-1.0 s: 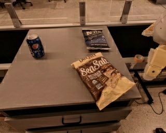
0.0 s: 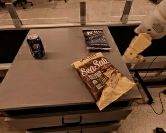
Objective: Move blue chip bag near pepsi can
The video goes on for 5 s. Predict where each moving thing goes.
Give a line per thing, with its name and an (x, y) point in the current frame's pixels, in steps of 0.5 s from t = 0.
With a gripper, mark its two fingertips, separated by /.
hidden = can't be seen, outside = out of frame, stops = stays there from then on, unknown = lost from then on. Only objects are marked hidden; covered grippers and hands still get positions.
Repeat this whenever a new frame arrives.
blue chip bag: (95, 39) (95, 39) (95, 39) (95, 39) (95, 39) (95, 39) (95, 39) (92, 38) (85, 39) (82, 43) (75, 44)
robot gripper: (125, 60)/(135, 31) (119, 55)/(132, 30) (113, 51)/(129, 29) (105, 51)/(120, 29) (98, 51)/(112, 31) (93, 50)/(106, 32) (90, 49)/(98, 38) (87, 46)/(91, 42) (83, 42)/(85, 39) (81, 45)/(83, 42) (74, 46)/(76, 43)

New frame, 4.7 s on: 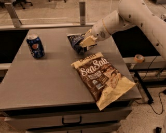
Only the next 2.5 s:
blue chip bag: (81, 43) (71, 44) (63, 46) (56, 49) (54, 49) (52, 48)
robot gripper: (81, 45)/(82, 42) (71, 46)/(73, 43) (62, 48)/(64, 45) (56, 50)/(58, 47) (54, 55)/(57, 44) (53, 59)/(58, 40)

